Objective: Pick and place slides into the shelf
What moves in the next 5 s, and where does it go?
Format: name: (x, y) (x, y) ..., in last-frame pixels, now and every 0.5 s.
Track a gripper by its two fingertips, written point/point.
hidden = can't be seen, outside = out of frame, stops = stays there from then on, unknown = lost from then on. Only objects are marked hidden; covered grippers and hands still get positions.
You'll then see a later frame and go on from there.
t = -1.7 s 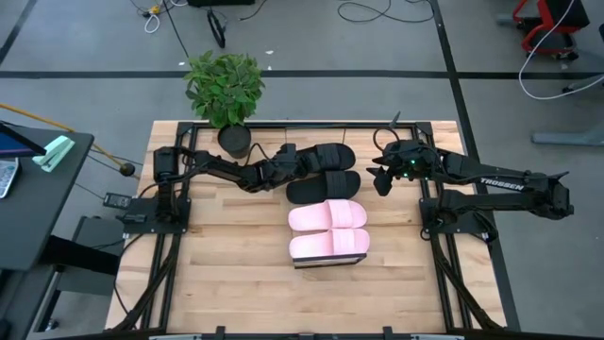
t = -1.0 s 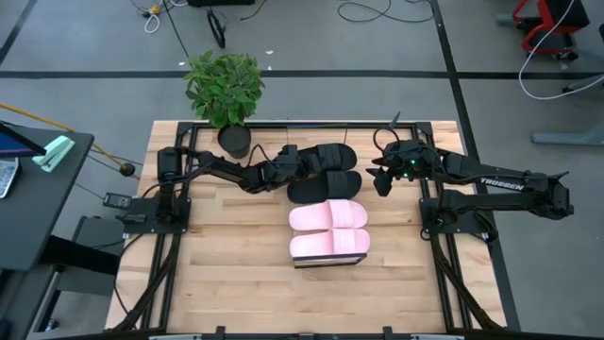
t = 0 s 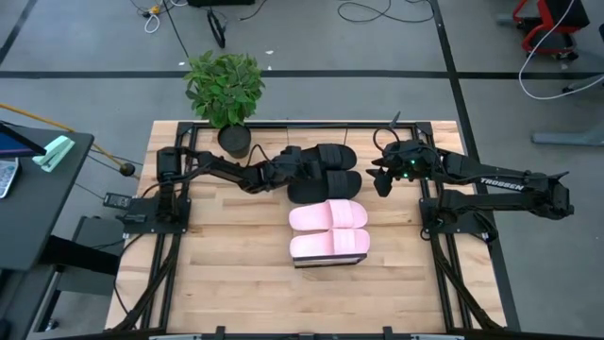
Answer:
robot's left gripper: (321, 162)/(326, 162) (322, 164)/(327, 164) (316, 163)/(322, 165) (305, 179)/(311, 183) (292, 186)/(297, 191) (269, 191)/(269, 192) (260, 194)/(260, 194) (251, 188)/(251, 188) (241, 182)/(241, 182) (237, 183)/(237, 183) (235, 184)/(235, 184)
robot's right gripper: (366, 171)/(371, 163) (366, 171)/(372, 164) (366, 172)/(372, 164) (365, 177)/(370, 169) (362, 186)/(366, 178) (367, 198)/(368, 196) (364, 198)/(364, 198) stops

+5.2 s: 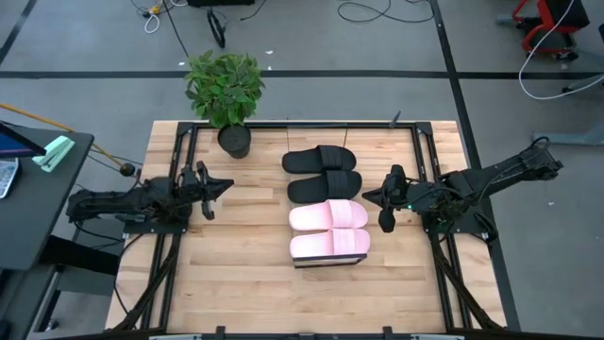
robot's left gripper: (233, 182)/(233, 182) (236, 196)/(236, 196) stops
robot's right gripper: (363, 196)/(363, 196) (364, 201)/(364, 201) (373, 201)/(373, 201) (374, 197)/(374, 197) (373, 200)/(373, 200) (378, 197)/(378, 197) stops

